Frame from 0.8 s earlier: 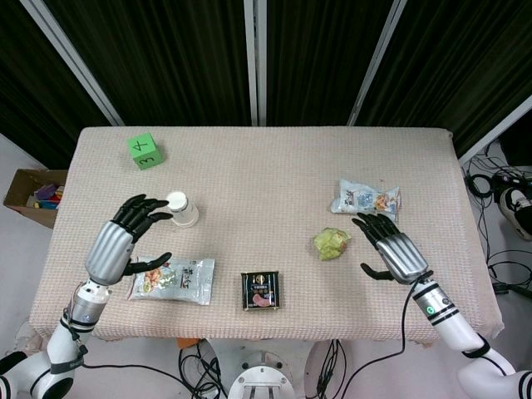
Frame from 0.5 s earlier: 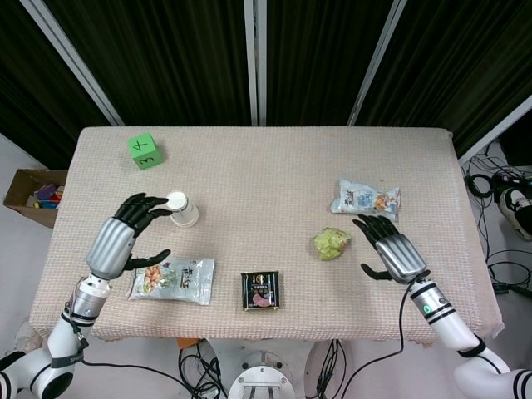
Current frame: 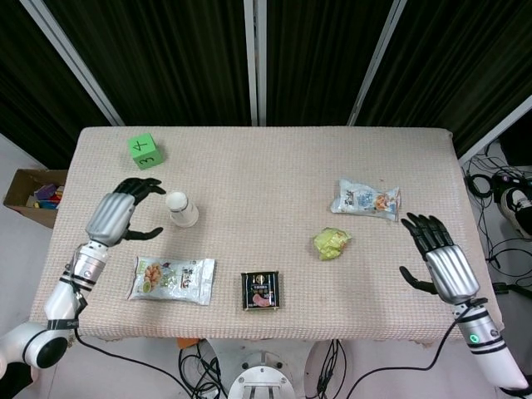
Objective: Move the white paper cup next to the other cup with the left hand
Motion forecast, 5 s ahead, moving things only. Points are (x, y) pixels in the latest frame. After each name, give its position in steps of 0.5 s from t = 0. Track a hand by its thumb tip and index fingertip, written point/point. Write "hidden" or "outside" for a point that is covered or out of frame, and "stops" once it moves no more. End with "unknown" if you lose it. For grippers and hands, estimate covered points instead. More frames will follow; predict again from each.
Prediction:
white paper cup: (182, 209) (182, 209) (182, 209) (182, 209) (182, 209) (178, 204) (189, 180) (218, 209) (212, 211) (207, 214) (207, 214)
left robot hand: (162, 229)/(165, 193) (172, 221)/(178, 185) (178, 215)/(184, 184) (179, 212)/(185, 188) (178, 209)/(184, 190) (170, 204)/(175, 183) (185, 193)/(194, 169) (214, 214)/(224, 193) (210, 216)/(219, 196) (206, 218)/(215, 197) (196, 214)/(203, 182)
right robot hand: (401, 268)/(402, 219) (411, 272)/(415, 223) (416, 273)/(420, 225) (416, 274)/(421, 226) (418, 275)/(423, 226) (419, 276)/(425, 227) (421, 278)/(427, 229) (422, 278)/(430, 229) (422, 277)/(430, 229) (422, 277)/(430, 229) (427, 277)/(435, 228)

